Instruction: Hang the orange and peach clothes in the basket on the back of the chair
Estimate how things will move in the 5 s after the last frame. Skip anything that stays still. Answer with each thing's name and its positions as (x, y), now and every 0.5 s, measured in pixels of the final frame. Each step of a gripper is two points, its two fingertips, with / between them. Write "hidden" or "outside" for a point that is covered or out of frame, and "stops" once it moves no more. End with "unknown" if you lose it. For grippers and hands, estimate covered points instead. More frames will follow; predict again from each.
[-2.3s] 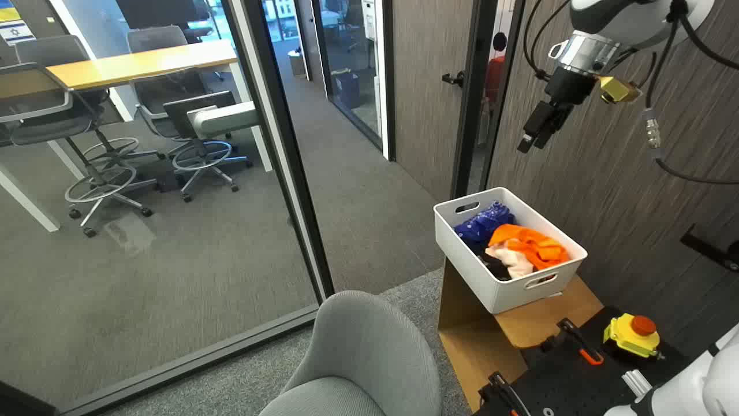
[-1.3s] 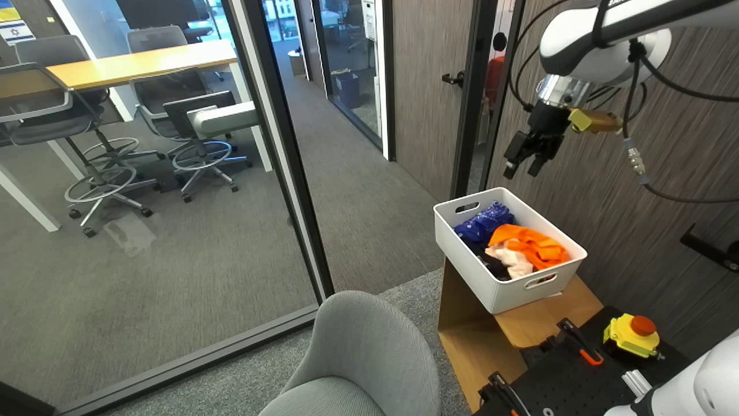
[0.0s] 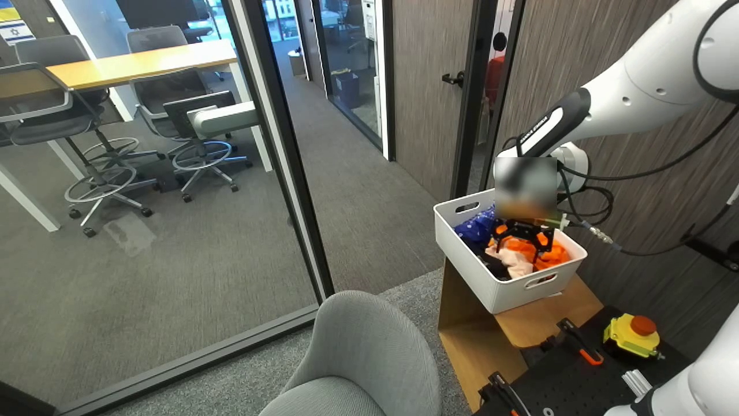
orange cloth: (530, 246) (530, 246) (530, 246) (530, 247) (531, 248) (531, 248) (532, 249) (529, 250) (524, 250) (525, 246) (512, 225)
peach garment: (510, 261) (510, 261) (510, 261) (510, 261) (510, 261) (510, 261) (509, 262) (505, 261) (500, 259) (498, 251) (489, 232)
gripper: (534, 261)/(500, 253) (530, 272)/(501, 258) (528, 271)/(503, 256) (526, 269)/(501, 254) (526, 268)/(500, 253) (525, 268)/(501, 253) (517, 266)/(507, 260) (513, 264)/(510, 262) (497, 259)/(494, 257) (492, 242)/(489, 240) (484, 209)/(482, 208)

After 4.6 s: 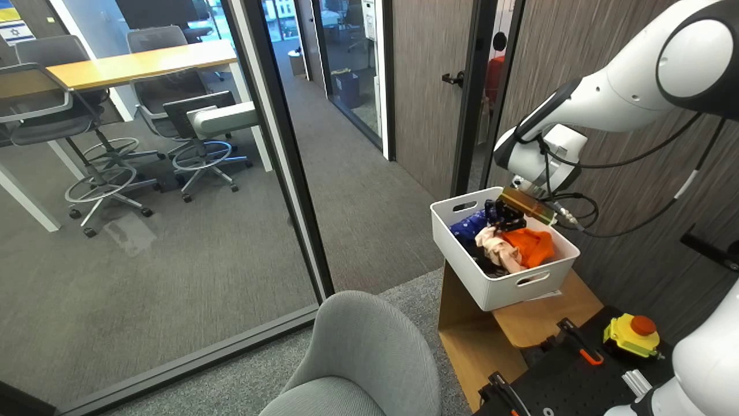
orange cloth: (525, 245) (509, 220) (488, 207) (467, 196) (440, 188) (408, 194) (379, 199) (395, 193) (411, 189) (414, 201) (403, 230)
peach garment: (498, 248) (487, 228) (470, 216) (454, 206) (430, 198) (397, 205) (376, 236) (390, 230) (403, 224) (412, 220) (406, 245)
gripper: (491, 236)/(488, 235) (482, 203)/(479, 202) (475, 182)/(472, 181) (459, 171)/(457, 171) (422, 166)/(420, 166) (399, 160)/(397, 161) (392, 175)/(391, 177) (404, 177)/(403, 179) (421, 161)/(420, 161) (420, 175)/(419, 176) (411, 208)/(410, 209)

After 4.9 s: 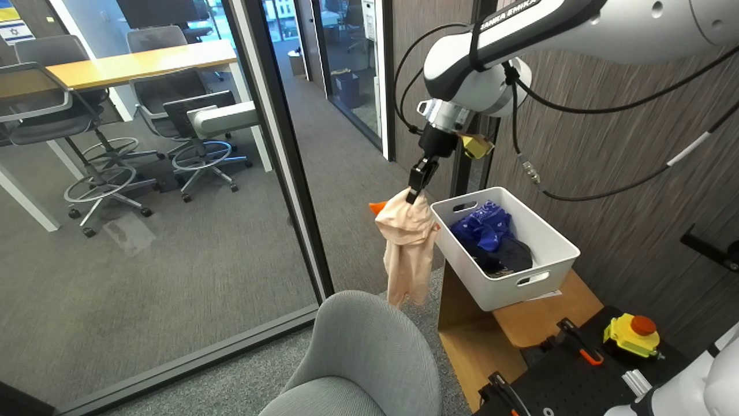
orange cloth: (405, 225) (391, 261) (379, 294) (379, 303) stops
peach garment: (408, 240) (396, 278) (387, 314) (385, 336) stops
gripper: (413, 202)/(411, 203) (397, 247)/(396, 248) (383, 301)/(383, 303) (377, 332)/(377, 334) (372, 334)/(372, 336) (370, 330)/(370, 336) (372, 318)/(369, 338) (392, 295)/(391, 320) (440, 242)/(437, 265) (487, 203)/(474, 225) (536, 172)/(511, 187)

